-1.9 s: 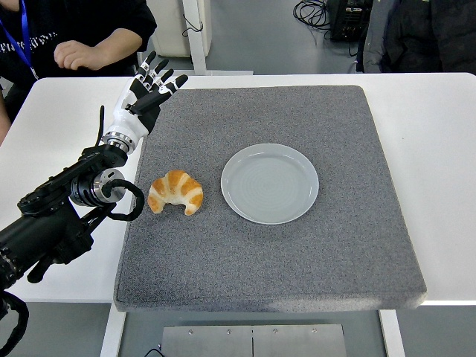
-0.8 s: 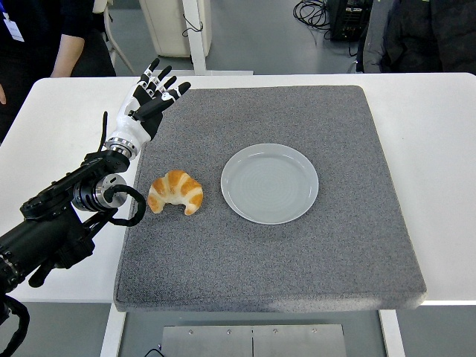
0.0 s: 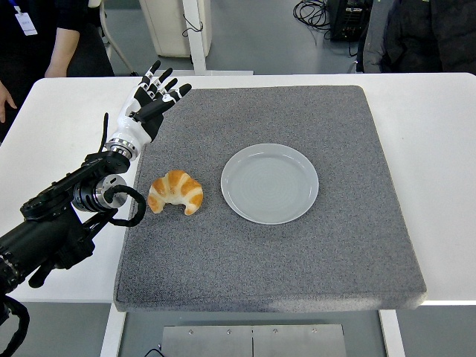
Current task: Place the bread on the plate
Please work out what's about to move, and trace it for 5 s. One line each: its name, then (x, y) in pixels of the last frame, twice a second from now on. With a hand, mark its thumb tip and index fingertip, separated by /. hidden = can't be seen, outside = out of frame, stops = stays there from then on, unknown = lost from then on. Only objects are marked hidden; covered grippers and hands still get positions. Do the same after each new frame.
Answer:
croissant: (176, 190) (176, 190) (176, 190) (176, 190) (176, 190) (176, 190) (176, 190) (176, 190) (176, 190) (175, 186) (177, 166)
black and white robot hand: (190, 86)/(159, 62) (184, 73)/(161, 54) (178, 61)/(162, 25) (186, 121)/(187, 60) (167, 162)/(183, 103) (155, 186)/(180, 130) (168, 200)/(191, 144) (176, 210)/(198, 155) (181, 210)/(200, 161) (182, 201)/(196, 172) (181, 180)/(196, 154)

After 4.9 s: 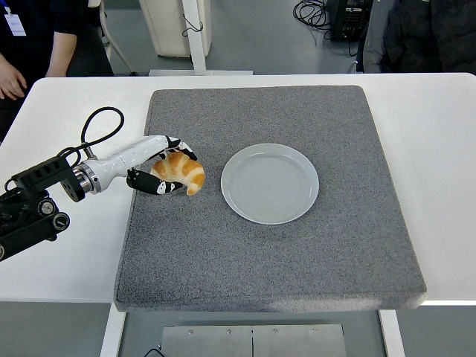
croissant: (178, 171) (173, 139) (176, 110) (230, 117) (267, 141) (271, 166) (273, 174) stops
black and white robot hand: (182, 185)/(196, 159) (177, 154)/(192, 127) (181, 125)/(197, 97) (233, 132)/(251, 105) (269, 155)/(289, 130) (272, 178)/(291, 156) (275, 187)/(293, 165) (275, 189)/(293, 167) (273, 189)/(291, 162) (273, 190)/(296, 147) (285, 140)/(300, 86)

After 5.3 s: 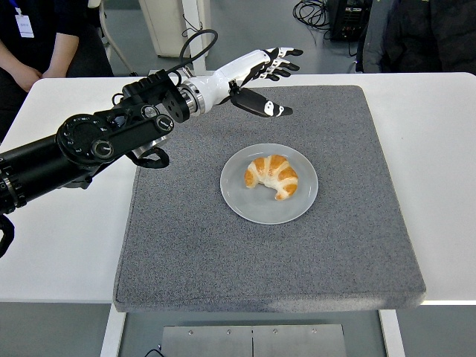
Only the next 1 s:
black and white robot hand: (292, 112)/(302, 52) (252, 37)/(244, 7) (206, 39)/(178, 4)

